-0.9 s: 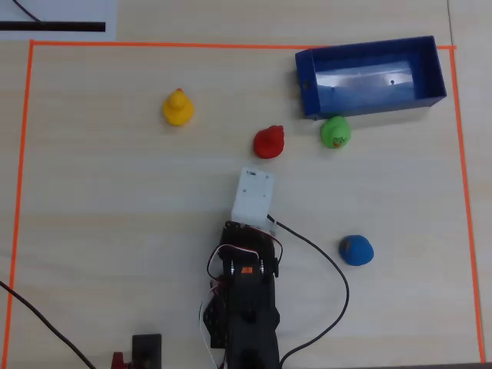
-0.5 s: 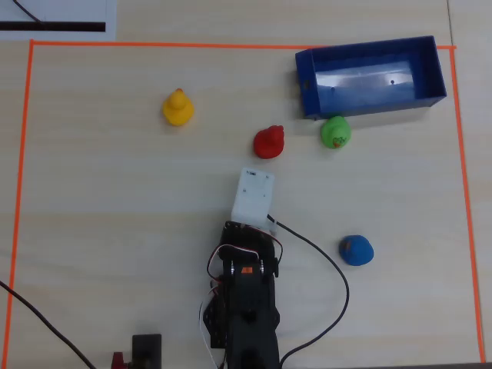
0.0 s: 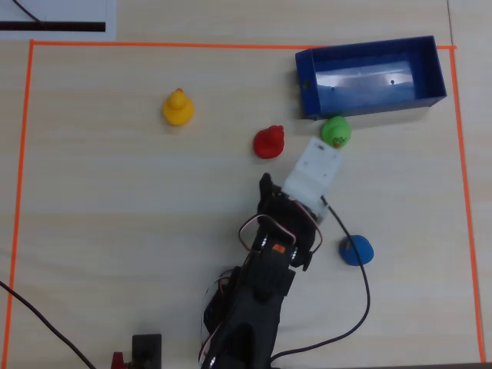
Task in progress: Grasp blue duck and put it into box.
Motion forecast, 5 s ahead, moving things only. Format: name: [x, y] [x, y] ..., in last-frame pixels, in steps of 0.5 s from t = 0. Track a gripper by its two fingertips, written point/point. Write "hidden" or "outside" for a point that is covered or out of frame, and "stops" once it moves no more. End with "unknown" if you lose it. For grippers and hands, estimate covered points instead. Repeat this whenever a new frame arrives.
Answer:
blue rubber duck: [356, 251] [356, 251] [356, 251] hidden hidden hidden hidden [354, 248] hidden [384, 125] [393, 90]
gripper: [298, 192]/[274, 176] [415, 197]/[392, 162] [437, 238]/[415, 204] [412, 253]/[389, 219] [388, 253]/[365, 221] [377, 255]/[354, 225] [371, 259]/[347, 229] [360, 262]/[336, 233] [365, 256]/[359, 246] [395, 176]/[391, 167] [393, 81]/[390, 75]

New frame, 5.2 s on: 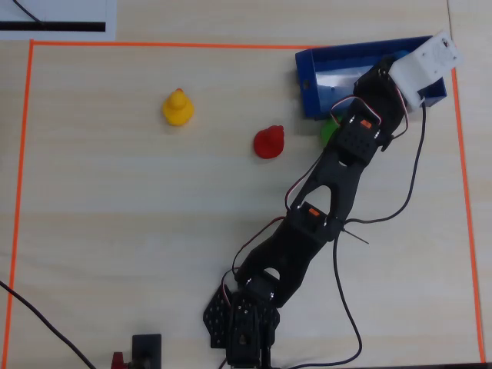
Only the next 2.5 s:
blue rubber duck: [399, 66] [389, 76] stops
gripper: [400, 66]/[396, 61] [405, 77]/[388, 55] [367, 89]/[364, 85] [253, 181]/[253, 181] [239, 228]/[239, 228] [240, 228]/[237, 227]

